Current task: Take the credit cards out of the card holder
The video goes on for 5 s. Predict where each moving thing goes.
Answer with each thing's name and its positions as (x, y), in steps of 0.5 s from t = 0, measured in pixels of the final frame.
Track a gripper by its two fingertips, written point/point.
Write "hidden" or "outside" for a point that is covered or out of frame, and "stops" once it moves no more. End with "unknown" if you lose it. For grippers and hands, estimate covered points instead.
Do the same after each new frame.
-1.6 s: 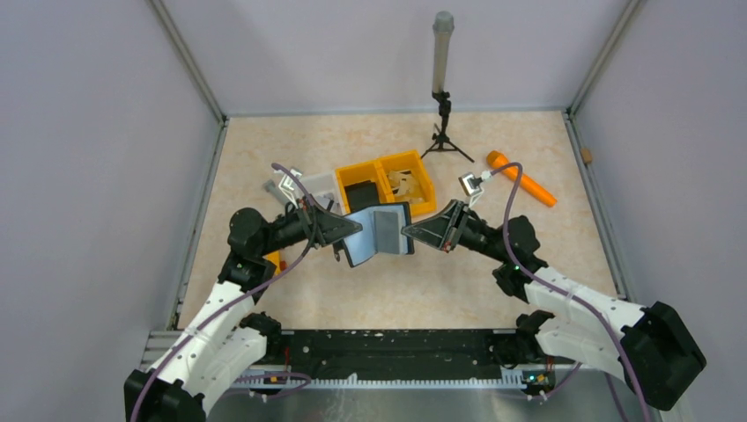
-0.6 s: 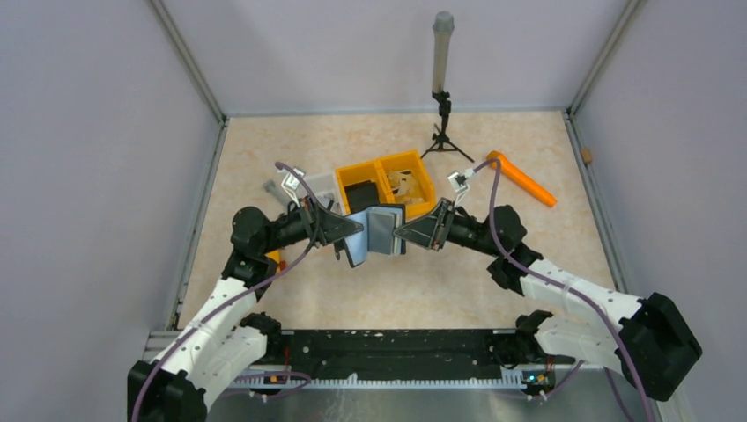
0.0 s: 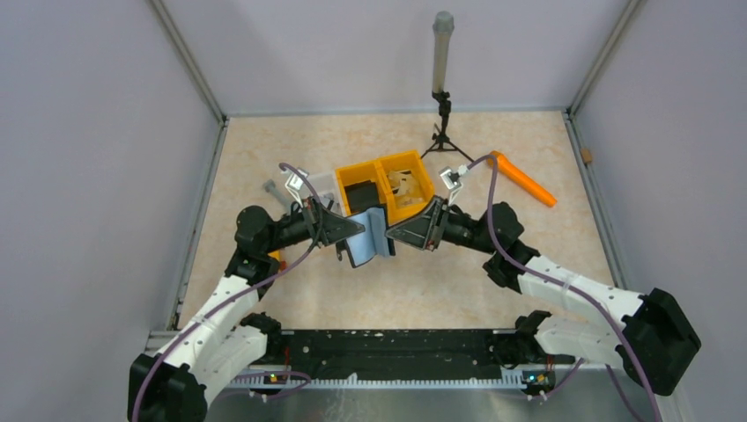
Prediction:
black card holder with blue sleeves: (369, 235) (373, 235) (377, 235) (381, 237) (388, 236) (398, 240) (400, 240) (395, 236) (392, 236) stops
robot's right gripper: (385, 232)/(386, 230) (385, 231)/(386, 230) (379, 236)/(385, 233) (374, 236)/(378, 234) (389, 232)/(390, 231) (400, 238)/(401, 238) (398, 235)/(399, 235) (393, 230)/(393, 230) (392, 232)/(392, 232) (399, 230)/(410, 226) (405, 226)/(414, 219)

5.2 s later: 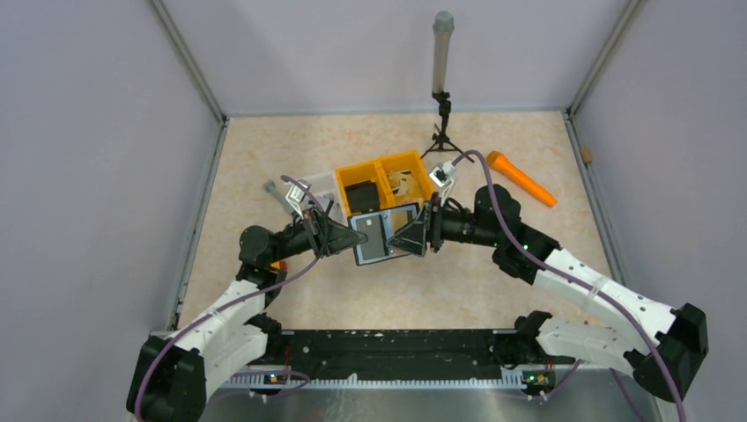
black card holder with blue sleeves: (386, 234) (385, 231) (385, 231) (382, 231) (382, 231) (378, 233) (374, 233) (366, 234) (357, 227) (328, 227) (297, 227)
black credit card: (370, 238) (370, 234) (372, 233) (375, 232) (380, 233) (376, 236) (375, 234) (393, 226) (394, 219) (386, 203) (377, 187)
robot's left gripper: (366, 235)/(366, 235) (365, 232)/(365, 232) (365, 232)/(365, 232) (365, 233)/(365, 233) (363, 233)/(363, 233) (365, 231)/(364, 234) (363, 232)/(363, 232) (361, 231)/(361, 231) (355, 224)/(355, 224) (315, 218)/(315, 218) (296, 221)/(296, 221)
robot's right gripper: (386, 242)/(393, 234) (381, 242)/(383, 239) (382, 240)/(382, 240) (387, 237)/(387, 237) (396, 236)/(396, 236) (387, 240)/(387, 240) (388, 238)/(388, 238) (402, 231)/(402, 231) (404, 225)/(404, 225) (399, 208)/(399, 208) (383, 190)/(383, 190)

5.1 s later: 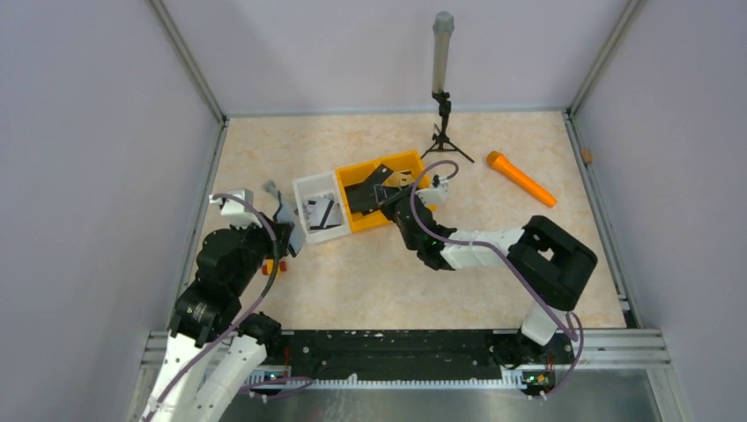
black card holder with blue sleeves: (288, 227) (286, 228) (285, 228) (285, 228) (315, 227) (346, 226) (358, 224) (367, 223) (373, 223) (377, 222) (385, 217)
black credit card: (375, 182) (369, 182) (363, 188) (362, 194) stops
robot's left gripper: (291, 223)/(291, 223) (289, 224)/(289, 224) (287, 225)/(287, 225) (287, 225)/(287, 225) (303, 231)/(303, 231) (342, 225)/(342, 225) (356, 218)/(356, 218) (352, 223)/(352, 223) (354, 222)/(354, 222) (355, 223)/(355, 223) (345, 206)/(353, 211)
robot's right gripper: (376, 187)/(376, 187) (367, 186)/(367, 186) (362, 192)/(362, 192) (356, 192)/(358, 198) (355, 184)/(363, 191) (379, 215)/(394, 206) (399, 226)/(408, 220) (400, 222)/(393, 222) (405, 223)/(399, 222) (405, 223)/(403, 222) (405, 222)/(405, 221)

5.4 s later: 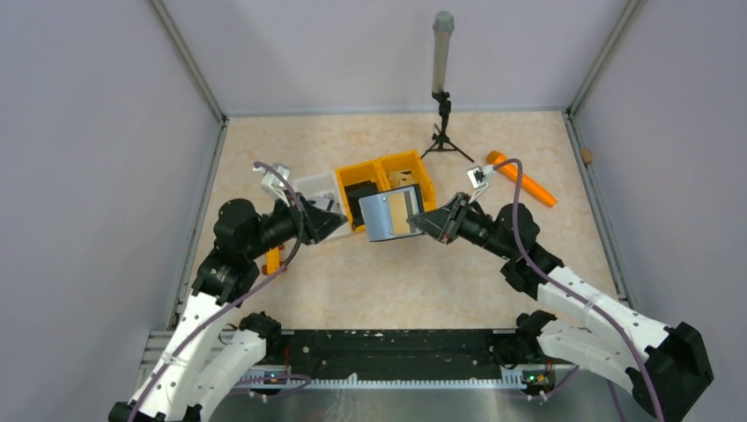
black card holder with blue sleeves: (391, 213) (384, 217) (381, 215) (377, 212) (375, 209) (376, 208) (387, 224) (399, 265) (403, 276) stops
robot's left gripper: (340, 215)/(346, 216) (379, 227)/(380, 228) (379, 222)/(381, 223) (379, 215)/(381, 216) (378, 212)/(378, 212) (379, 211)/(379, 211) (381, 226)/(381, 226) (378, 227)/(378, 227) (370, 232)/(374, 233) (351, 258)/(373, 260) (362, 275)/(382, 278)
robot's right gripper: (409, 218)/(409, 217) (400, 224)/(400, 223) (394, 223)/(394, 223) (392, 216)/(392, 216) (393, 214)/(393, 214) (393, 214)/(393, 213) (390, 224)/(391, 222) (394, 220)/(394, 220) (398, 236)/(407, 233) (412, 258)/(438, 257) (421, 280)/(439, 286)

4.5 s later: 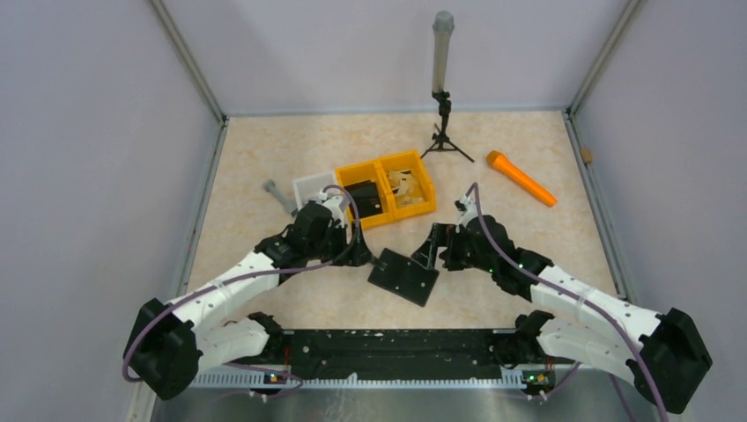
black card holder with blue sleeves: (403, 276) (403, 276) (403, 276) (403, 276) (403, 276) (404, 274) (404, 271) (406, 263) (410, 256) (409, 244) (406, 236)
robot's left gripper: (351, 257)/(372, 258) (361, 275)/(382, 278) (375, 268)/(389, 276) (379, 275)/(394, 289) (385, 277)/(392, 282) (388, 277)/(392, 281) (387, 281)/(397, 290) (380, 265)/(396, 285) (373, 260)/(390, 281) (370, 252)/(389, 275) (370, 249)/(388, 271)
robot's right gripper: (412, 256)/(437, 256) (422, 280)/(440, 286) (415, 280)/(430, 287) (415, 272)/(424, 278) (412, 278)/(428, 290) (414, 275)/(420, 281) (416, 274)/(416, 274) (415, 261)/(415, 261) (415, 253)/(415, 253) (414, 235)/(414, 235) (410, 227)/(410, 227)

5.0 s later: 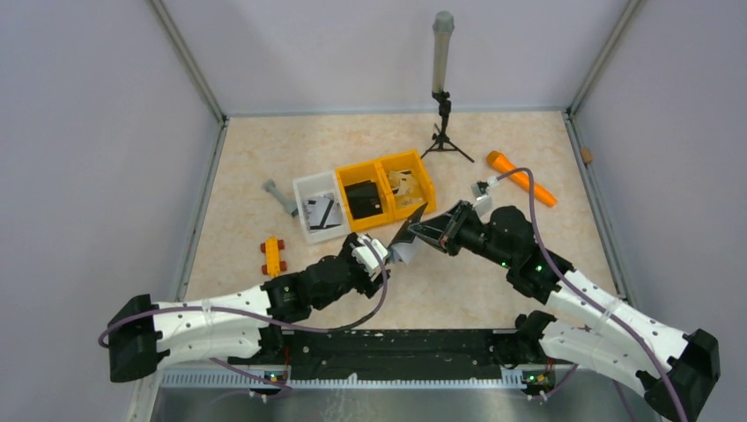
black card holder with blue sleeves: (406, 235) (405, 234) (404, 234) (405, 241) (398, 246) (395, 252) (393, 252) (391, 251) (392, 254) stops
robot's left gripper: (371, 248)/(389, 270) (376, 243)/(393, 265) (382, 252)/(387, 259) (388, 262)/(388, 262) (378, 260)/(378, 260) (379, 267)/(379, 267) (380, 269)/(380, 269) (383, 267)/(383, 267) (386, 272)/(386, 272) (387, 278)/(387, 278) (370, 259)/(383, 276)
robot's right gripper: (409, 227)/(409, 227) (407, 228)/(407, 228) (407, 228)/(407, 228) (409, 221)/(413, 227) (425, 238)/(440, 222) (396, 276)/(407, 241) (380, 279)/(391, 247) (388, 256)/(397, 240) (403, 237)/(410, 229) (408, 242)/(413, 236) (411, 232)/(412, 231)

